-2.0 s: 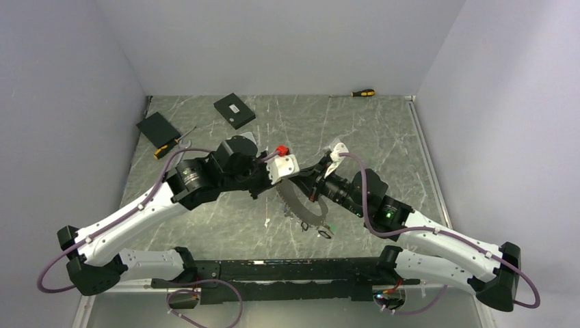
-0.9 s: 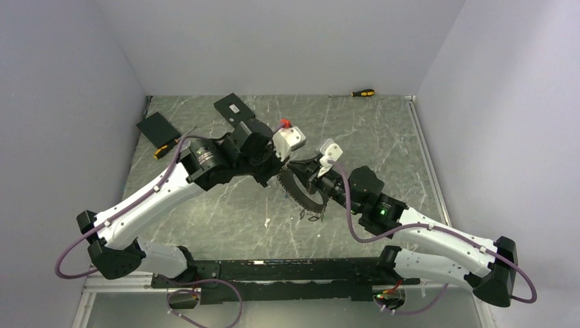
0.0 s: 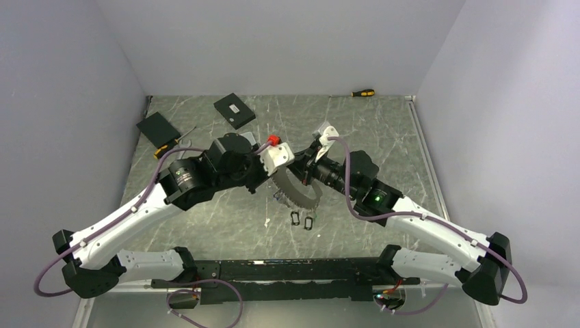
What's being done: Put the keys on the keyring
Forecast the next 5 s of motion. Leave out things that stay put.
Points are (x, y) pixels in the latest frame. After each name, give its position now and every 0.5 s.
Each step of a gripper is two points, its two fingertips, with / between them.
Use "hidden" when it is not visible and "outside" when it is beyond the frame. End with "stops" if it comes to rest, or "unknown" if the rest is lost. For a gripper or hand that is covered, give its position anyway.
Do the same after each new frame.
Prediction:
large metal keyring with tagged keys: (297, 188) (295, 178) (294, 175) (297, 191) (290, 190) (289, 190) (289, 190) (286, 194) (283, 197) (286, 208) (288, 206)
robot's left gripper: (273, 171)/(274, 172) (272, 171)/(280, 191) (269, 172)/(276, 188) (274, 172)/(278, 183) (284, 179)/(288, 197) (282, 180)/(288, 198) (284, 176)/(290, 193) (290, 182)/(290, 183) (286, 185)/(286, 185) (280, 188)/(280, 188) (276, 188)/(276, 188)
robot's right gripper: (282, 157)/(283, 156) (293, 146)/(293, 146) (300, 150)/(301, 150) (297, 167)/(297, 167) (293, 174)/(293, 174) (292, 174)/(292, 174) (291, 174)/(291, 174) (291, 174)/(291, 174) (291, 174)/(291, 174) (287, 179)/(287, 179) (284, 185)/(284, 185)

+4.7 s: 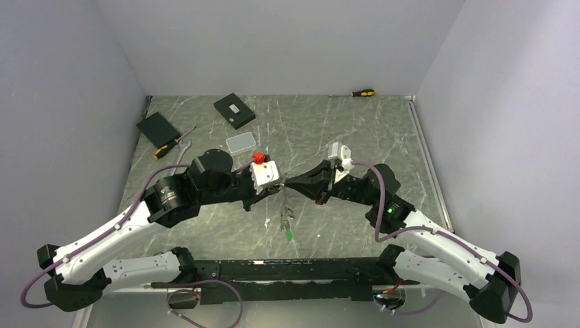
large metal keyring with tagged keys: (285, 205) (290, 207) (284, 206) (270, 201) (271, 191) (299, 168) (320, 151) (313, 163) (296, 183) (288, 190) (286, 190)
robot's left gripper: (279, 189)/(279, 189) (274, 188)/(274, 188) (271, 188)/(271, 188) (269, 180)/(269, 180) (270, 167)/(270, 167) (295, 145)/(295, 145) (331, 123)/(331, 123) (285, 169)/(285, 169) (266, 193)/(266, 193) (256, 205)/(262, 210) (245, 185)/(263, 201)
robot's right gripper: (285, 182)/(285, 182) (284, 186)/(284, 186) (283, 188)/(283, 188) (283, 195)/(285, 180) (290, 188)/(295, 174) (331, 163)/(343, 157) (357, 164)/(371, 162) (347, 166)/(361, 164) (338, 168)/(352, 166) stops

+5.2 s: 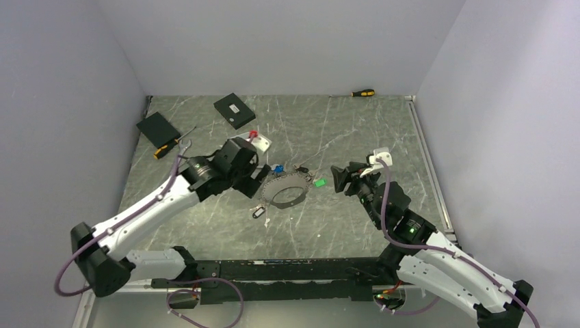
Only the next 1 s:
robot's left gripper: (230, 167)/(253, 184) (201, 155)/(229, 165) (191, 152)/(222, 157)
robot's right gripper: (332, 166)/(349, 162) (312, 165)/(338, 154) (303, 161)/(327, 151)

